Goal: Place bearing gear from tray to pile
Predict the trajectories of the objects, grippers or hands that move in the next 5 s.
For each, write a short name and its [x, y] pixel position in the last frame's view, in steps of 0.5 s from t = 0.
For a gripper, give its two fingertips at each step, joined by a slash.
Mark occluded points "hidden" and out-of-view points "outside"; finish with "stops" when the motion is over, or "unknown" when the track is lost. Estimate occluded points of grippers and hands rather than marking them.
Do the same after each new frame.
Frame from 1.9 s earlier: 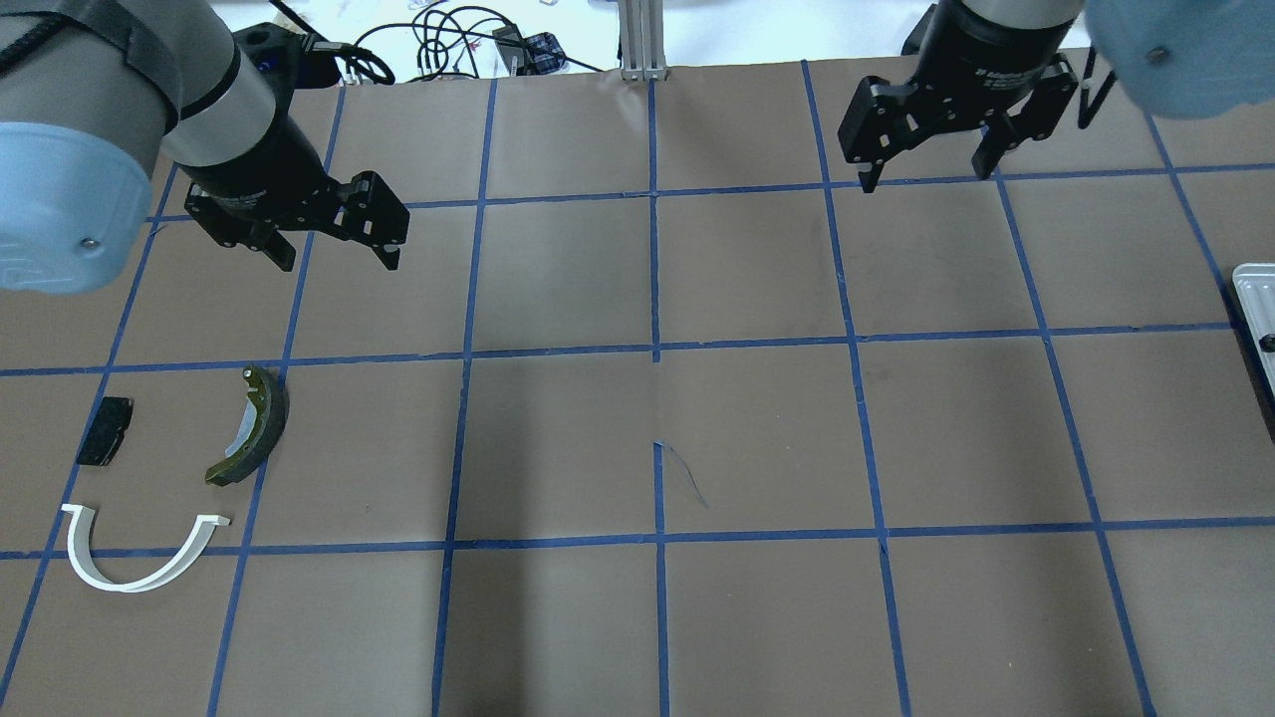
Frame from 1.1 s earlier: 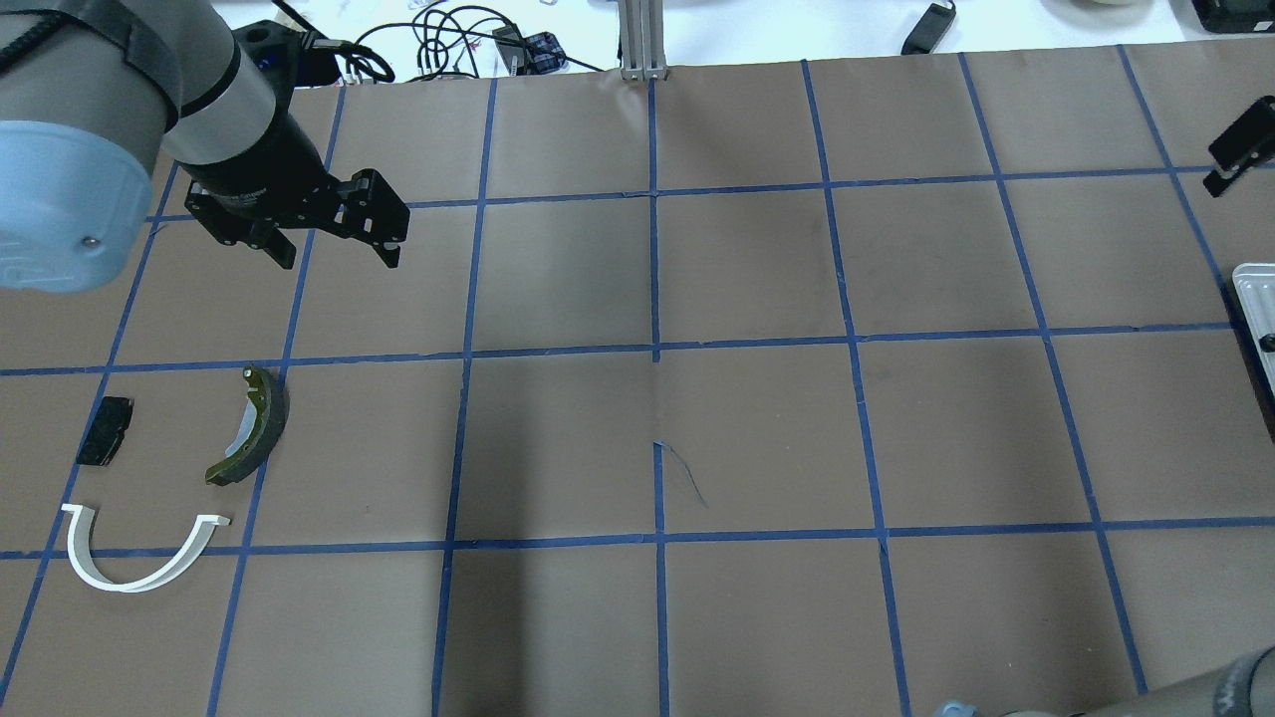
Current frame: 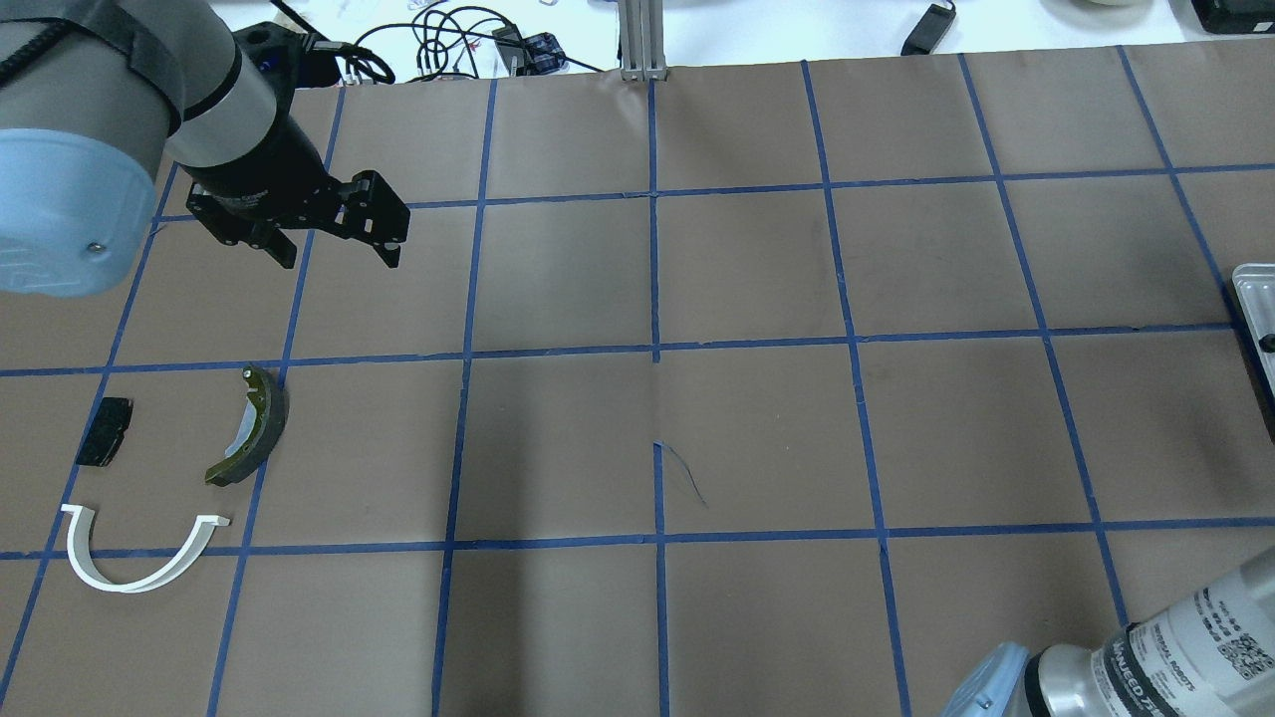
small black bearing gear: hidden hidden hidden hidden hidden [1014, 221] [856, 247] [674, 335] [600, 387] stops
robot's left gripper: [298, 260]/[393, 258] [297, 260]/[392, 259] [293, 258]/[387, 256] [289, 258]/[384, 256] [288, 257]/[383, 255] [288, 257]/[384, 255] [289, 257]/[384, 255] [290, 258]/[385, 256] [290, 259]/[385, 257] [318, 285]/[407, 282] [424, 316]/[504, 312]
robot's right gripper: outside outside outside outside outside [1060, 221]/[1079, 217] [777, 262]/[796, 261] [630, 351]/[648, 353] [603, 368]/[645, 376] [760, 241]/[839, 248] [1031, 202]/[1114, 184]

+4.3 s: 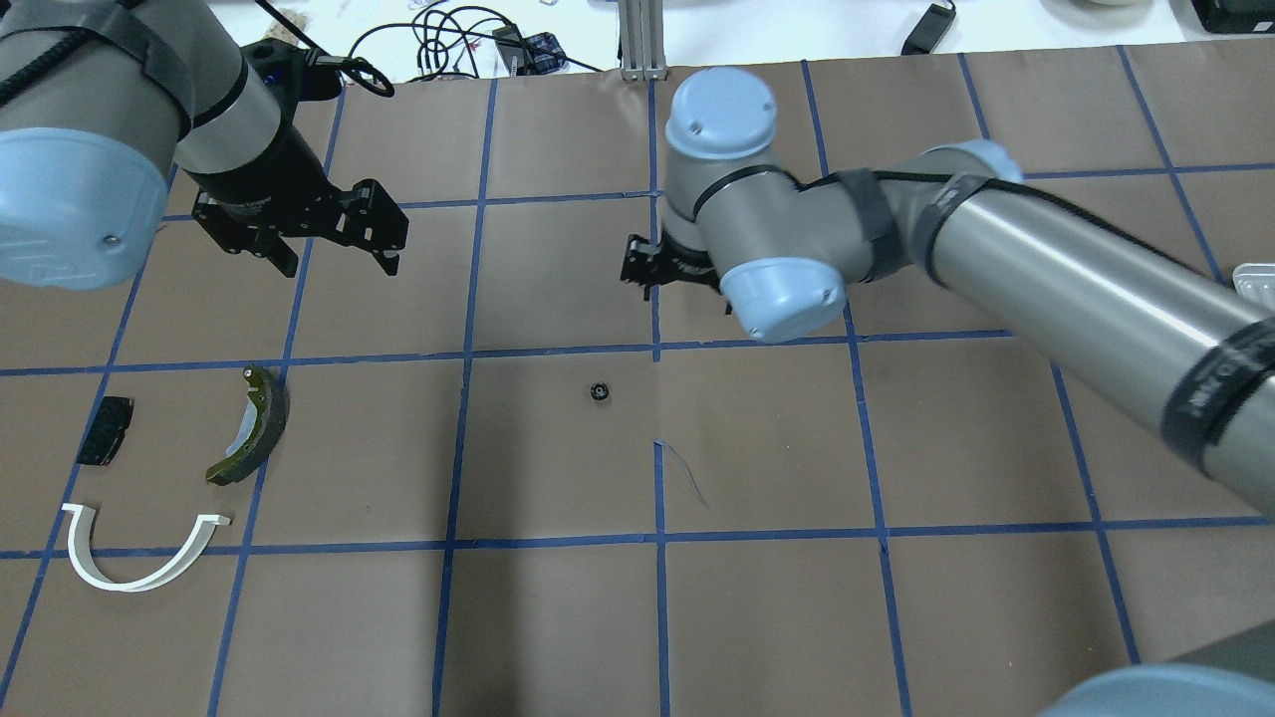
small black bearing gear: [598, 392] [598, 392] [598, 392] [598, 392] [598, 392] [596, 391] [582, 370] [501, 333] [374, 340] [247, 347] [182, 368]
small black bearing gear: hidden hidden [1267, 343] [1267, 343] [1267, 343] [1267, 343] [1267, 343] [1266, 335] [1263, 318] [1261, 301] [1208, 272]
robot's left gripper: [299, 269]/[391, 266] [363, 295]/[447, 292] [474, 336]/[551, 332] [534, 366]/[607, 365] [556, 380]/[625, 381] [570, 388]/[618, 390] [582, 374]/[600, 374] [492, 290]/[511, 291] [305, 257]/[323, 259] [179, 311]/[195, 313] [174, 366]/[189, 368]
robot's right gripper: [646, 306]/[712, 318] [903, 204]/[986, 200] [1147, 228]/[1222, 198] outside outside outside outside outside outside outside [1233, 276]/[1244, 262]

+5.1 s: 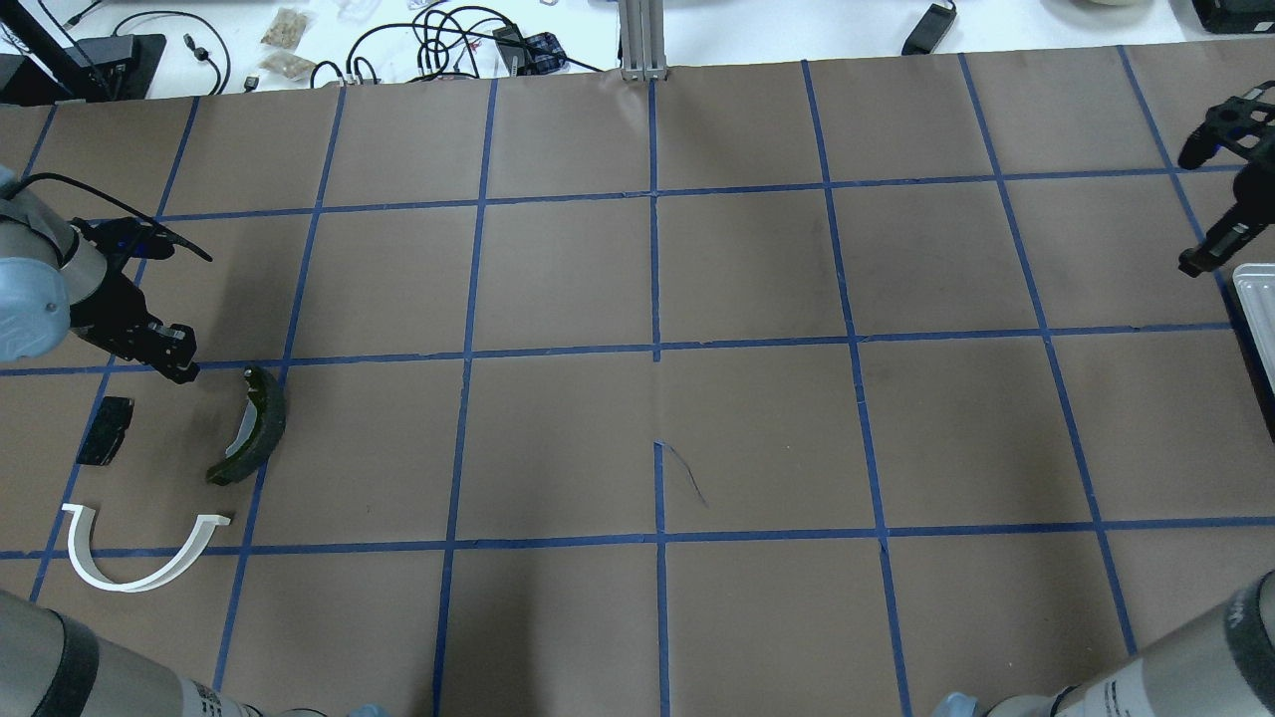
small black bearing gear: [185, 374] [190, 389] [195, 404] [195, 416] [195, 416] [195, 416] [195, 416] [195, 416] hidden hidden hidden
small black bearing gear: [1189, 265] [1009, 260] [824, 264] [641, 364] [610, 390] stops
robot's left gripper: [178, 372]/[193, 374] [190, 396]/[206, 398] [185, 402]/[202, 403] [150, 390]/[206, 395] [144, 330]/[210, 337] [236, 280]/[306, 285] [409, 288]/[483, 291] [514, 334]/[585, 339] [552, 375]/[620, 382] [563, 378]/[627, 385] [577, 384]/[620, 389]
robot's right gripper: [1211, 269]/[1223, 257] [1015, 244]/[1032, 236] [786, 279]/[805, 274] [645, 365]/[664, 362] [607, 384]/[638, 381] [649, 269]/[724, 270] [778, 170]/[867, 174] [834, 173]/[940, 177] [822, 196]/[925, 194] [824, 205]/[926, 196] [837, 187]/[941, 179]

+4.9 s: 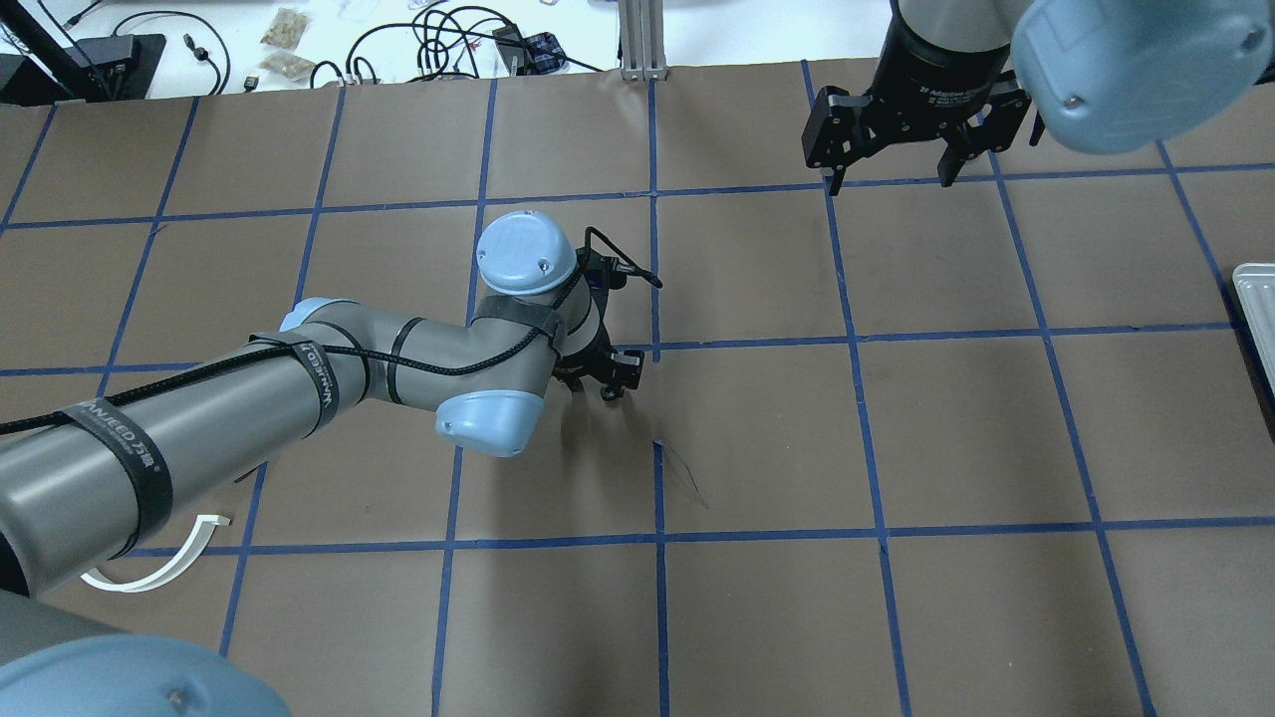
small black bearing gear: [610, 392] [590, 355] [508, 291] [327, 251] [201, 298] [158, 363] [165, 393] [171, 419] stops
robot's left gripper: [577, 384]/[620, 389] [590, 369]/[607, 371] [504, 274]/[522, 276] [315, 236]/[333, 236] [173, 301]/[190, 299] [152, 374]/[169, 373] [156, 405]/[172, 405] [167, 418]/[183, 417] [165, 418]/[181, 417] [164, 416]/[179, 415] [132, 409]/[189, 407]

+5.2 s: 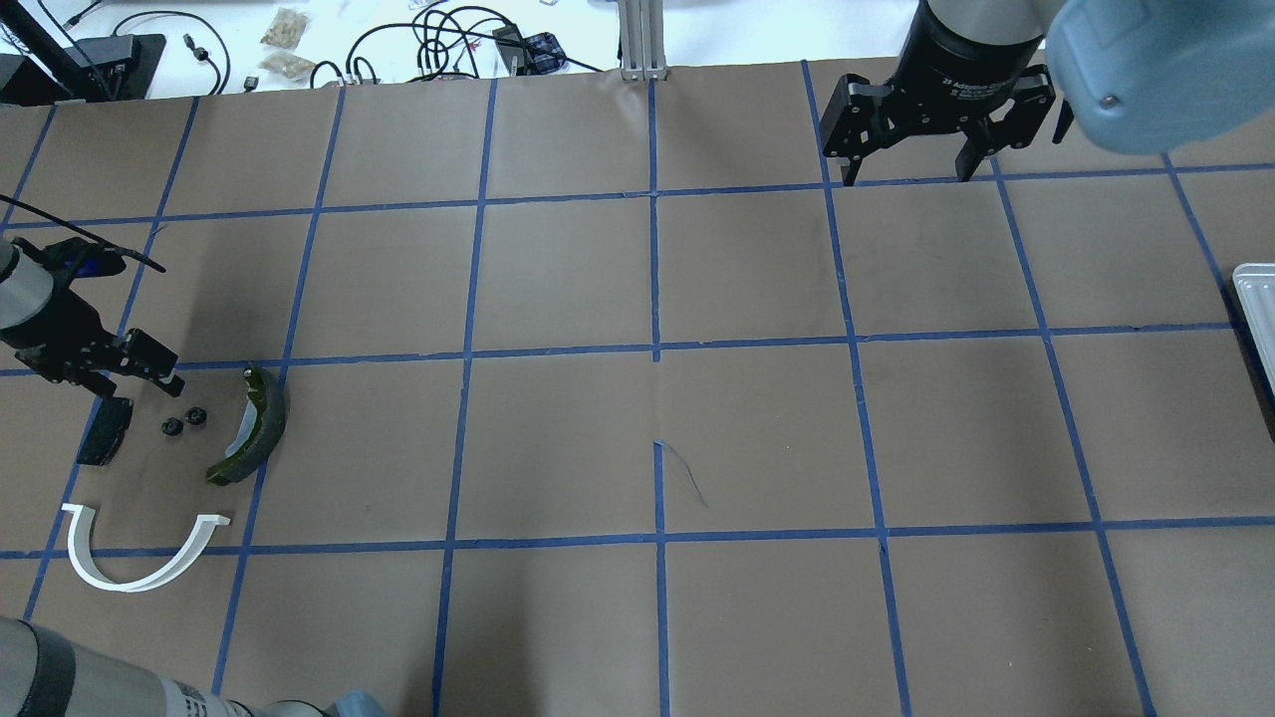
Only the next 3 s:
robot's left gripper: [117, 395]/[181, 392] [128, 280]/[202, 282] [226, 224]/[308, 222] [299, 241]/[388, 241] [297, 244]/[391, 248] [289, 245]/[384, 249] [286, 246]/[382, 251]

